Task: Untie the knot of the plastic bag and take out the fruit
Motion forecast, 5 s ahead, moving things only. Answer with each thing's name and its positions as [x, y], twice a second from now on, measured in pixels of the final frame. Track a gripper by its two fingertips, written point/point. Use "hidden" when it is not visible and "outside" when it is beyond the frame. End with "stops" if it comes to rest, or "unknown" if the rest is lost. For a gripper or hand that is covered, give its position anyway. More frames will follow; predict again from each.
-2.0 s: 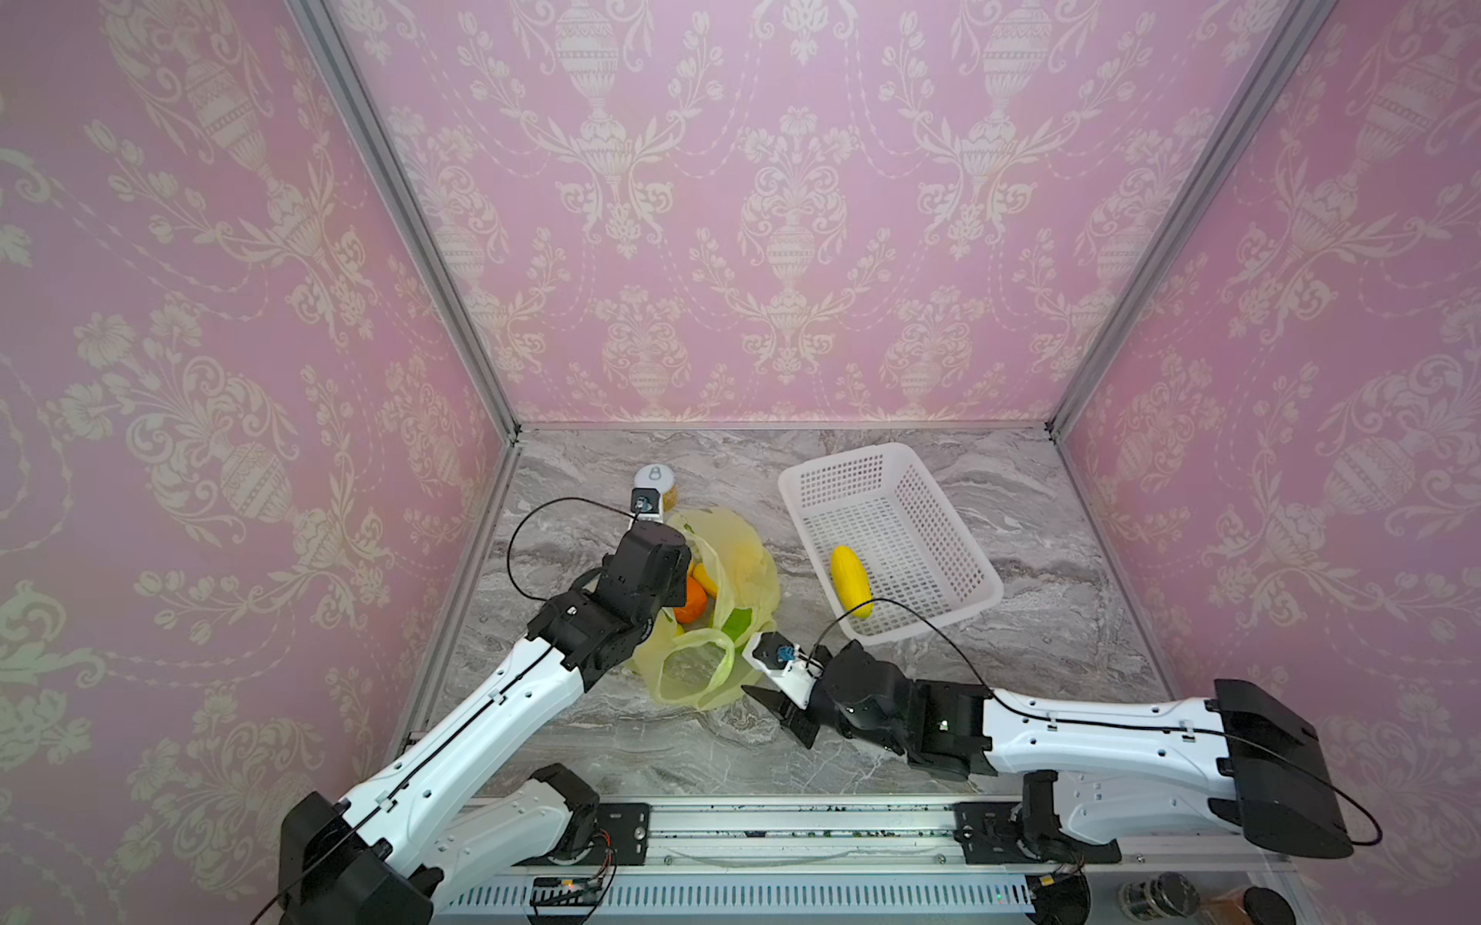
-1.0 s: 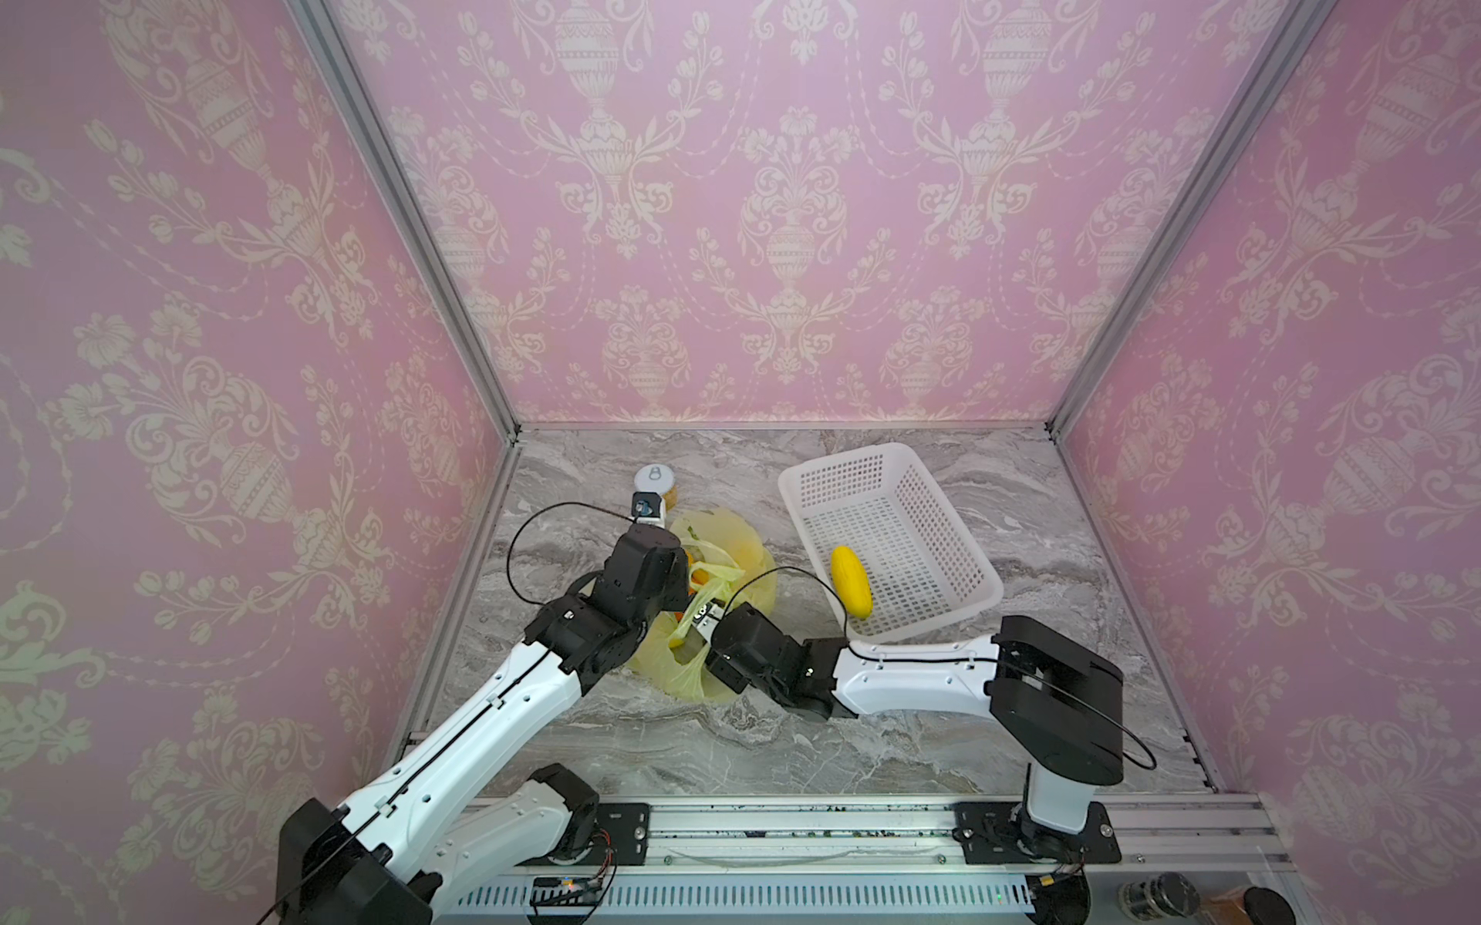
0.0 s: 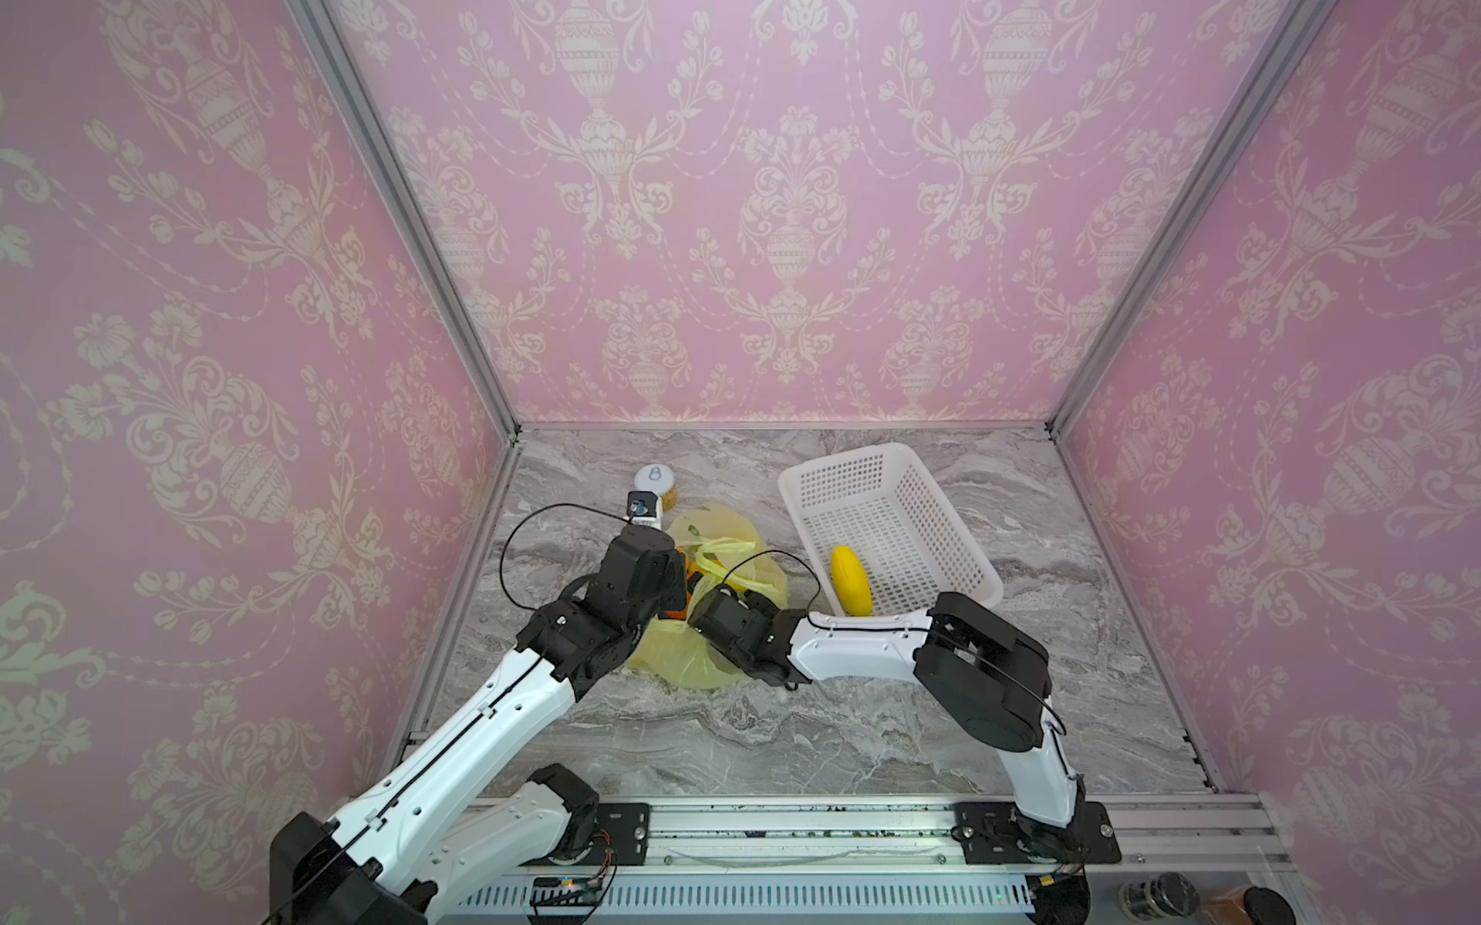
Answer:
green round fruit: hidden [738, 641] [768, 644] [771, 641] [782, 650] [912, 583] [897, 595] [883, 607] [884, 608] hidden hidden
round orange: [680, 606] [692, 597] hidden hidden hidden hidden hidden hidden hidden [729, 606] hidden
robot's right gripper: [727, 622]/[750, 596] [726, 634]/[750, 606] [759, 659]/[781, 628] [754, 642]/[780, 615] [770, 662]/[792, 631] [885, 584]/[919, 573] [875, 586]/[906, 585] [862, 593]/[894, 594] [863, 577]/[905, 575] [807, 604]/[823, 595] [757, 606]/[782, 590]

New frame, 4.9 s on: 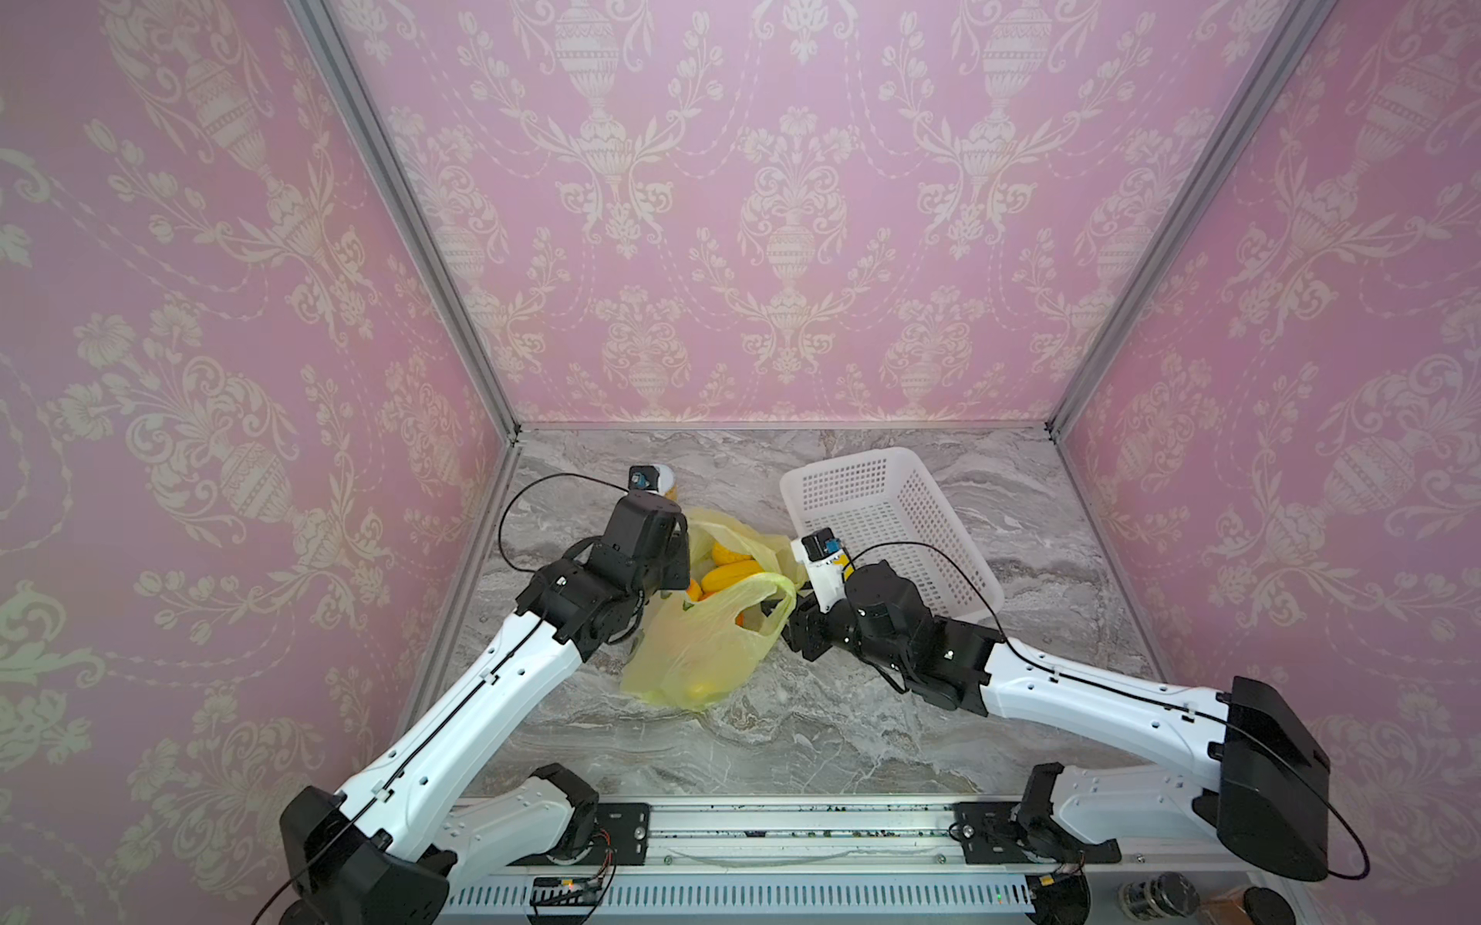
yellow oblong fruit: [706, 680] [700, 674] [699, 673] [699, 673] hidden hidden [703, 620] [745, 610] [851, 574] [909, 553] [918, 581]
robot's right gripper: [762, 605]/[785, 590] [740, 618]/[772, 594] [730, 590]/[761, 575] [703, 662]/[736, 622] [683, 679]/[712, 629] [681, 682]/[703, 641] [697, 665]/[709, 645] [745, 643]/[757, 625] [864, 575]/[881, 567] [900, 566]/[917, 564] [916, 579]/[933, 580]

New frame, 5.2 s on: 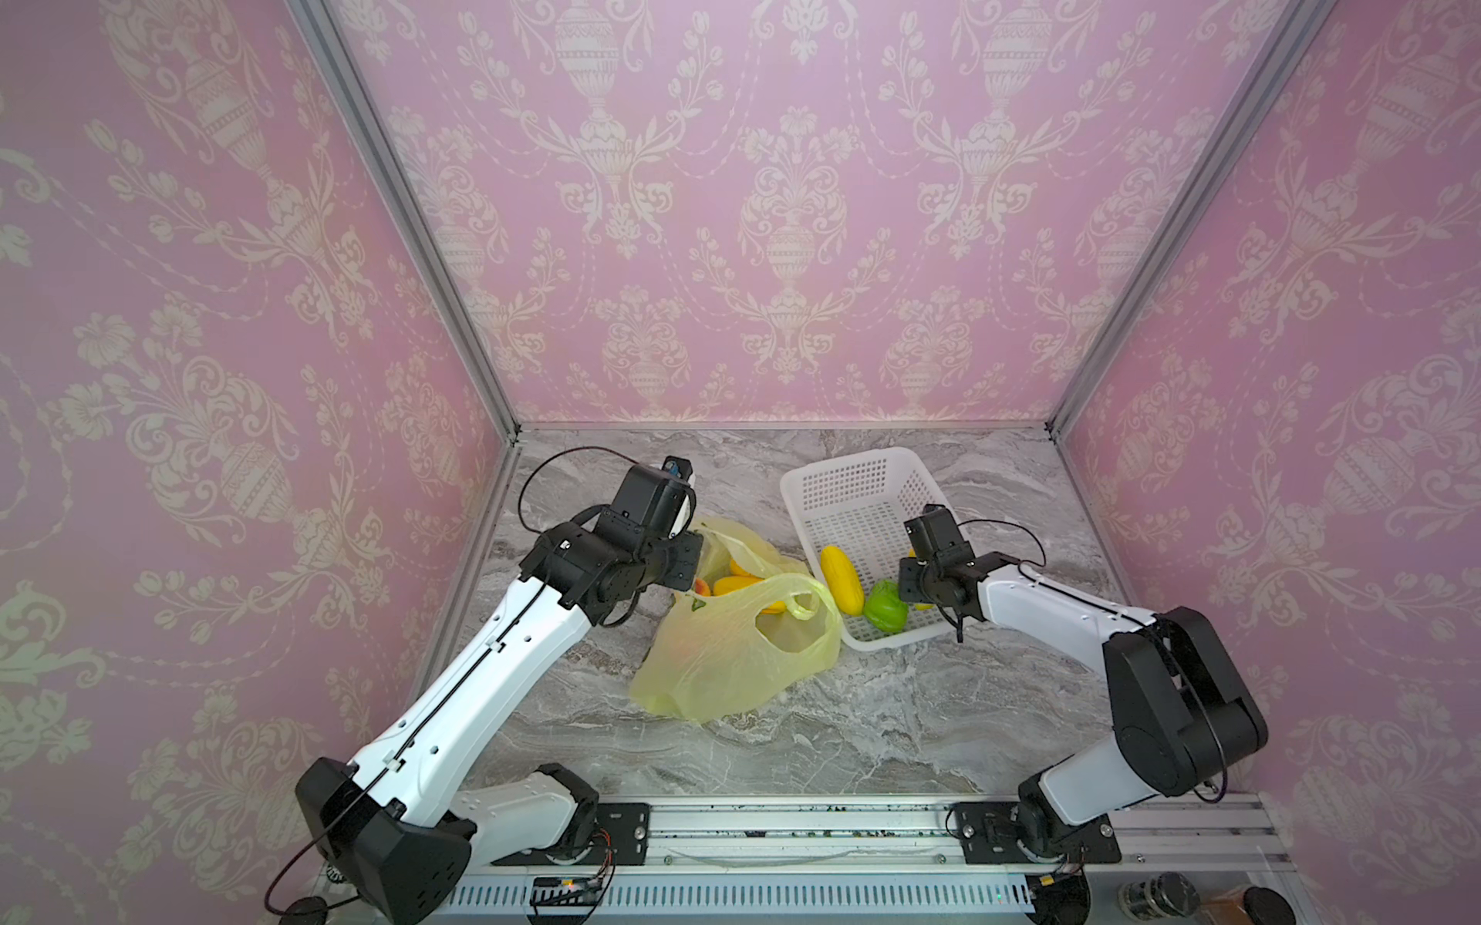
yellow plastic bag: [734, 624] [734, 624] [730, 624] [722, 624] [709, 625] [697, 629] [698, 628] [707, 625] stops
robot's right gripper: [911, 578]/[931, 579] [905, 573]/[942, 575] [850, 590]/[874, 578] [777, 647]/[793, 626] [721, 671]/[748, 631] [697, 668]/[729, 625] [742, 626]/[765, 605] [806, 590]/[839, 575] [817, 611]/[860, 587] [818, 661]/[830, 637] [775, 677]/[778, 670]

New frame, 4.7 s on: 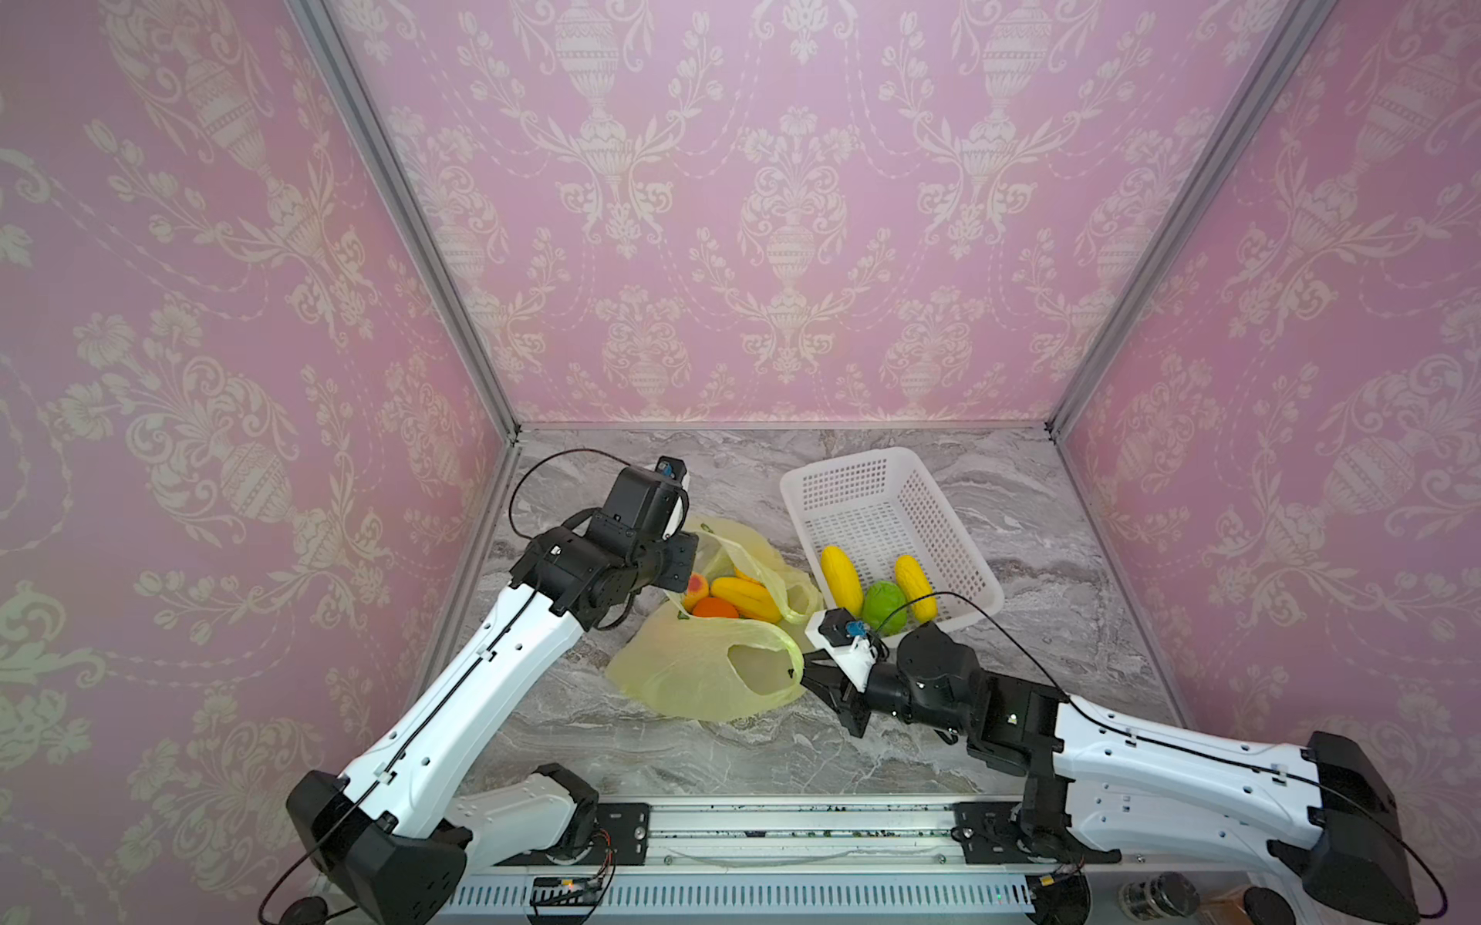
round orange: [715, 617] [715, 617] [712, 617] hidden hidden hidden hidden [750, 617] [851, 600] [924, 571] hidden
robot's right gripper: [789, 673]/[795, 661] [759, 682]/[765, 669] [731, 690]/[739, 672] [702, 666]/[715, 647] [681, 641]/[720, 598] [689, 638]/[721, 605] [704, 633]/[729, 609] [726, 634]/[752, 607] [799, 627]/[825, 598] [905, 565]/[942, 559] [887, 564]/[921, 565]

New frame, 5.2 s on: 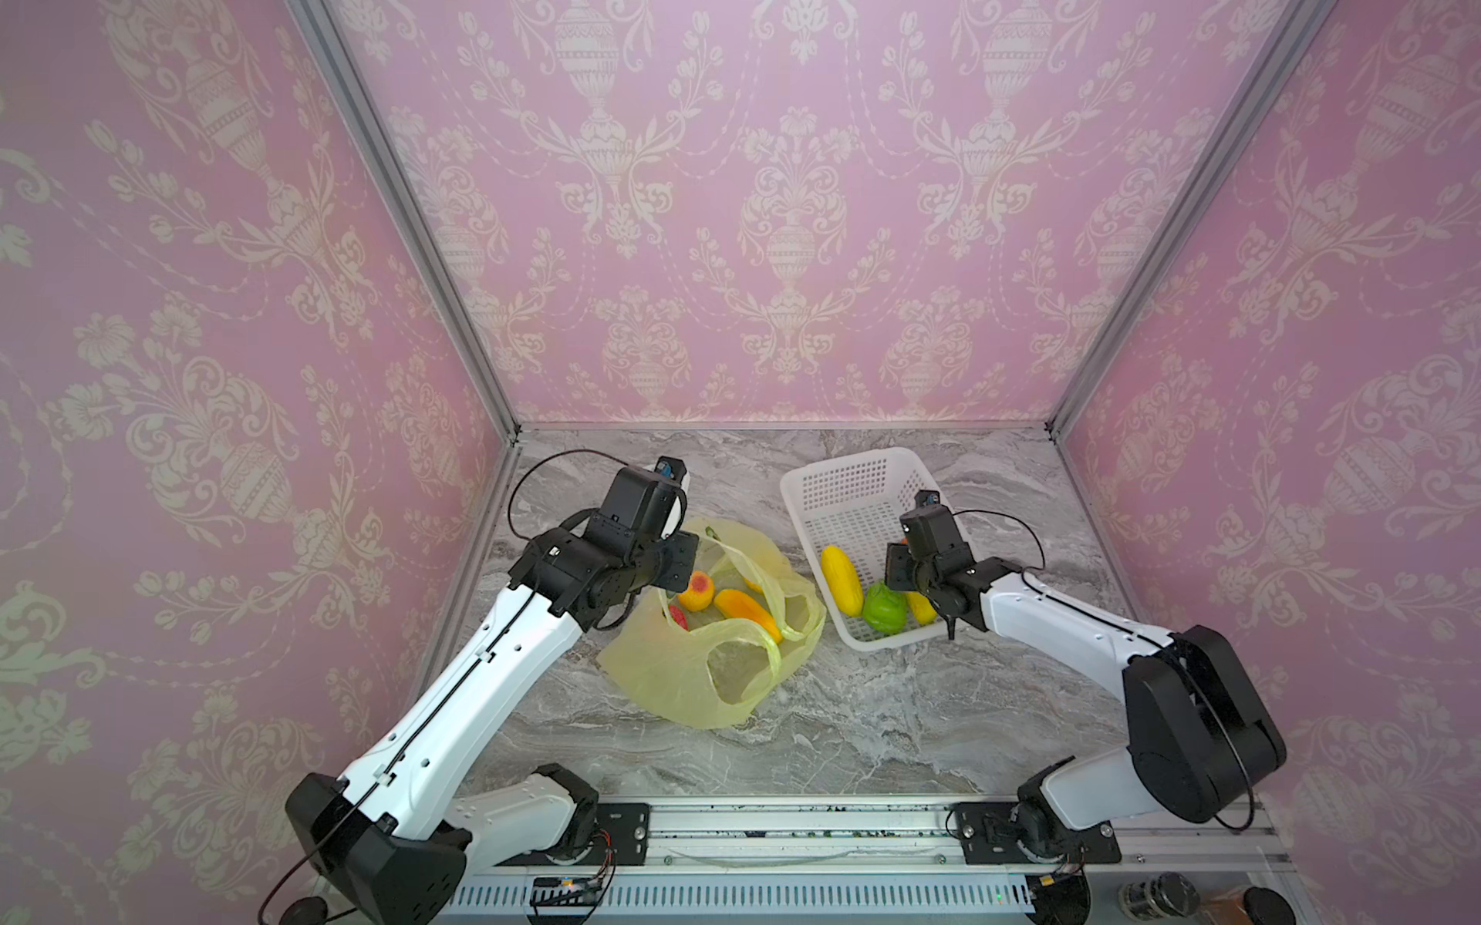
robot's right gripper: [890, 557]/[923, 559] [880, 537]/[917, 541] [888, 543]/[936, 547] [861, 596]/[874, 585] [791, 669]/[795, 661] [745, 671]/[746, 666] [688, 654]/[701, 633] [702, 630]/[733, 597] [724, 633]/[761, 598] [732, 627]/[750, 610] [733, 612]/[751, 596]

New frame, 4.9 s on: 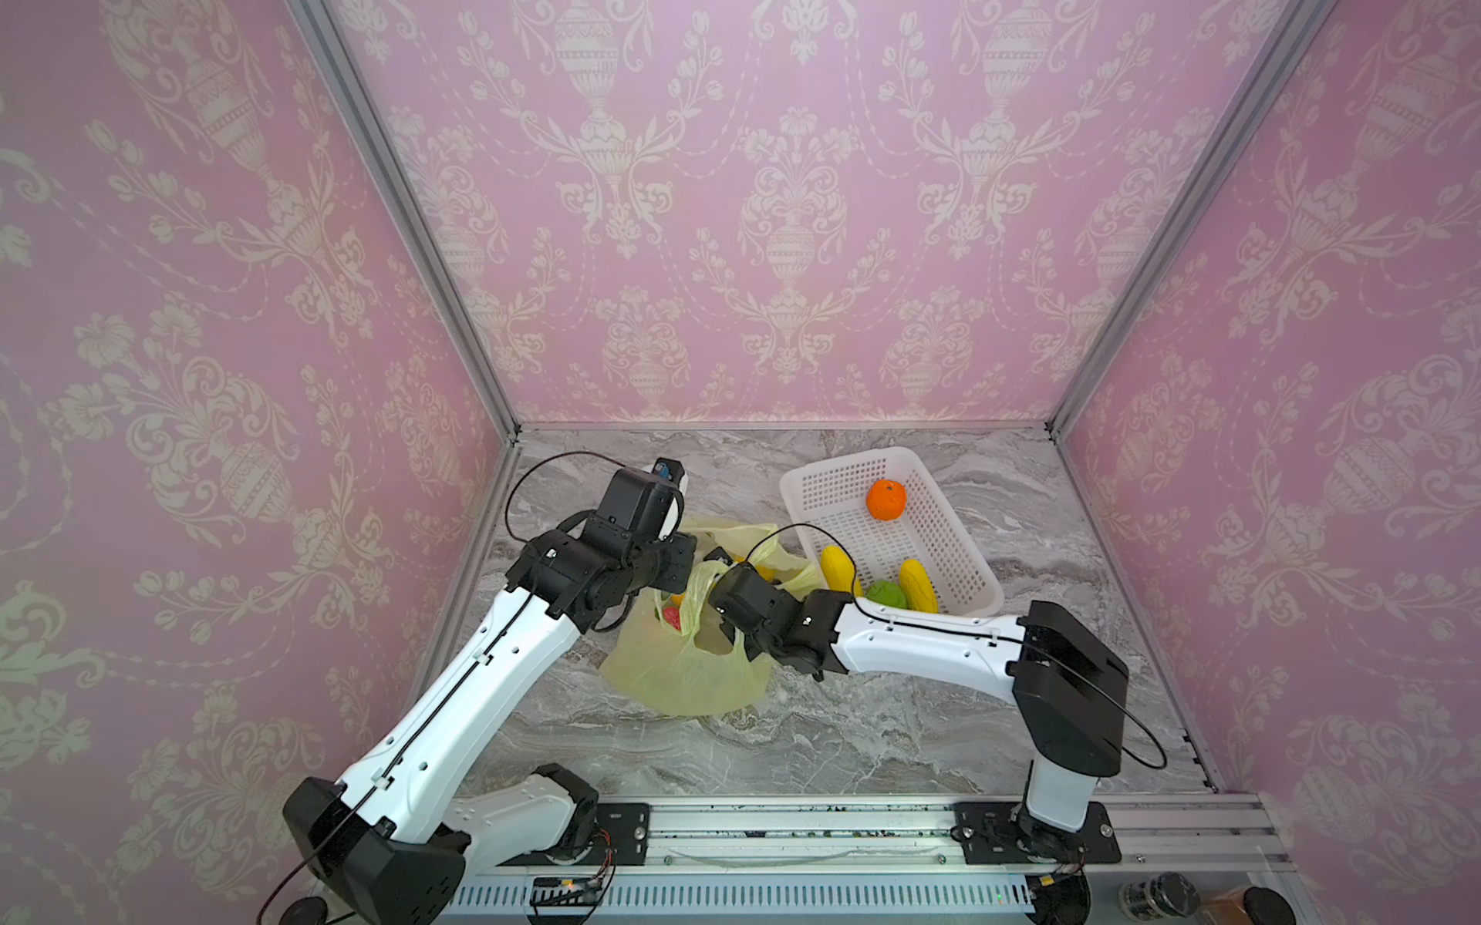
orange-yellow mango: hidden hidden [848, 582] [921, 555] [926, 567] [930, 579] stops
robot's right gripper: [734, 614]/[752, 599] [748, 635]/[764, 618] [833, 607]/[852, 591] [917, 583]/[940, 584] [922, 583]/[944, 586] [914, 568]/[967, 577] [861, 588]/[885, 577] [777, 670]/[785, 654] [720, 655]/[735, 633] [702, 641]/[729, 612] [662, 627]/[707, 596]

